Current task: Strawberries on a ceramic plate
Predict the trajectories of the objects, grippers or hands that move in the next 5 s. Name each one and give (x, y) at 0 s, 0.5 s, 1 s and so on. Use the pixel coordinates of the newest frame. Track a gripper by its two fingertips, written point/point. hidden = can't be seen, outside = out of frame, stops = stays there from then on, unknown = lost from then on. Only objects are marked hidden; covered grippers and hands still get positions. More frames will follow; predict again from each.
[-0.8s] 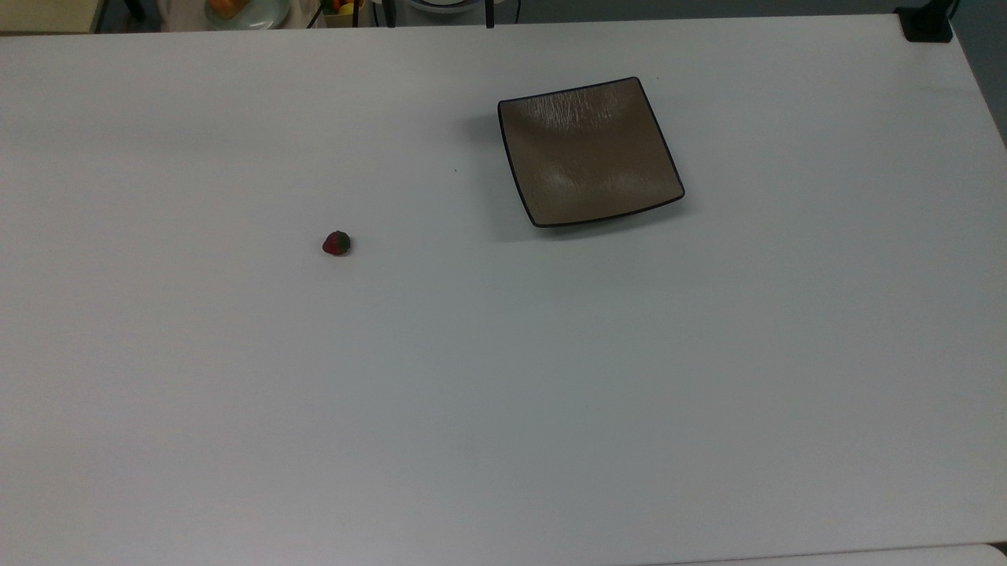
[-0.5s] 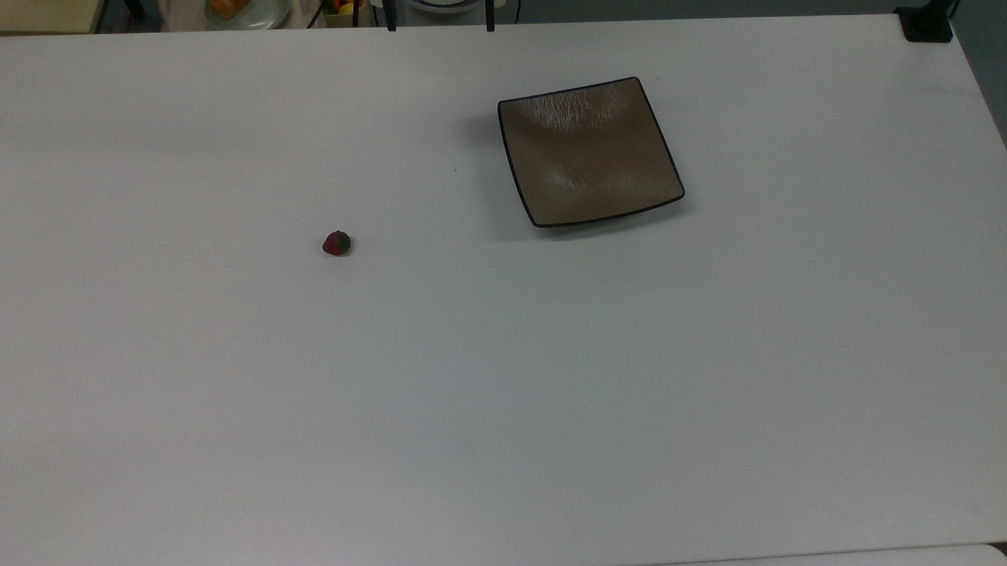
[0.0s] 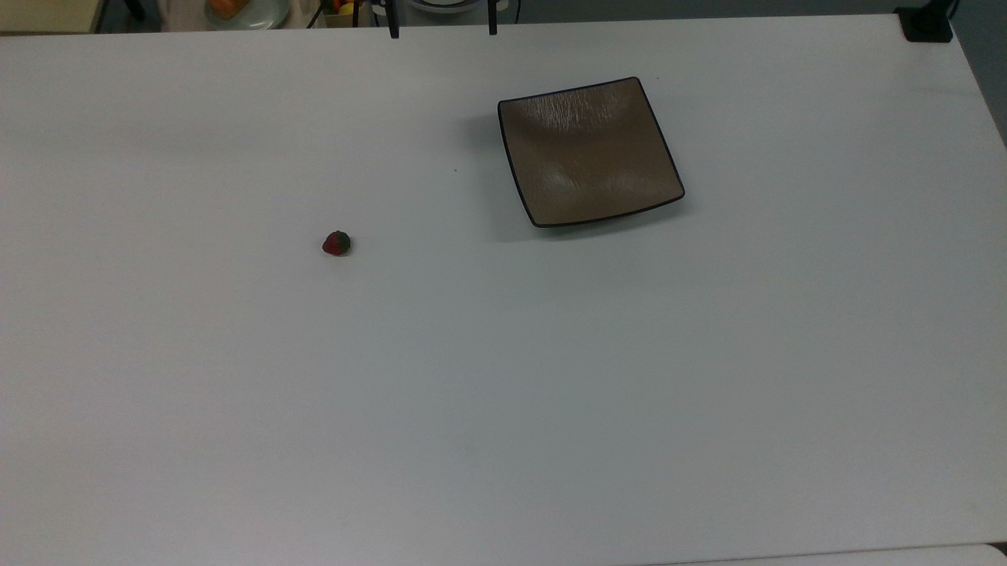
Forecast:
small red strawberry: (337, 244) (337, 244) (337, 244) (337, 244) (337, 244) (337, 244) (337, 244) (337, 244) (337, 244) (337, 243) (333, 198)
gripper: (399, 34)/(488, 30) (393, 56)/(471, 23) (366, 65)/(443, 31) (334, 64)/(414, 32) (297, 133)/(373, 103) (280, 186)/(352, 160) (289, 220)/(356, 195) (300, 247)/(363, 221) (313, 255)/(359, 232) (326, 251)/(348, 239) (317, 220)/(340, 208)

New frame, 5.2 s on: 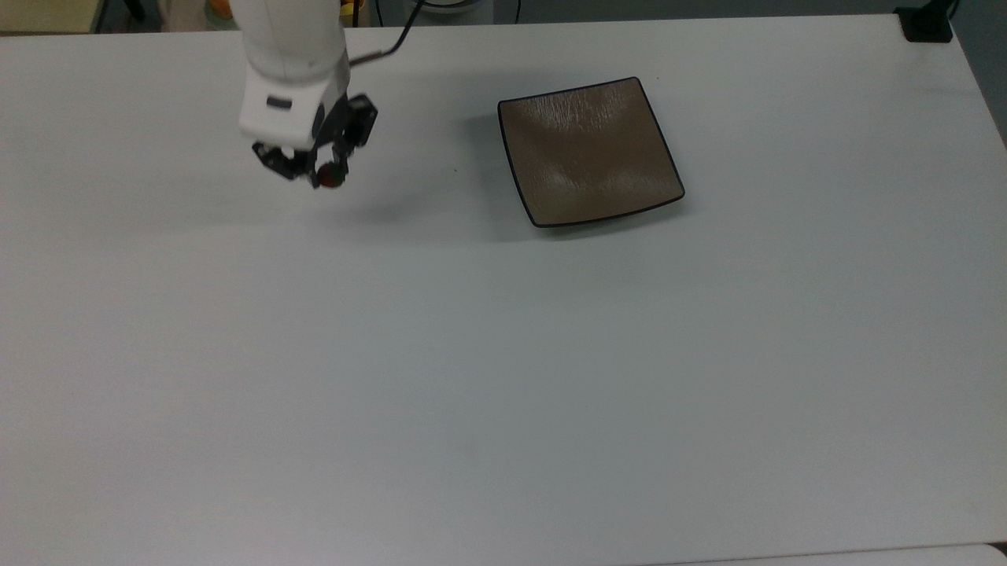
small red strawberry: (330, 174) (404, 40) (504, 26) (570, 61) (597, 114) (597, 144) (586, 161) stops
gripper: (315, 184)/(340, 171) (383, 50)/(409, 35) (490, 31)/(514, 16) (557, 57)/(581, 44) (586, 120)/(609, 111) (588, 144)/(610, 135) (584, 153)/(610, 144) (564, 155)/(628, 139) (479, 80)/(560, 80) (392, 33)/(479, 42) (385, 51)/(471, 58)

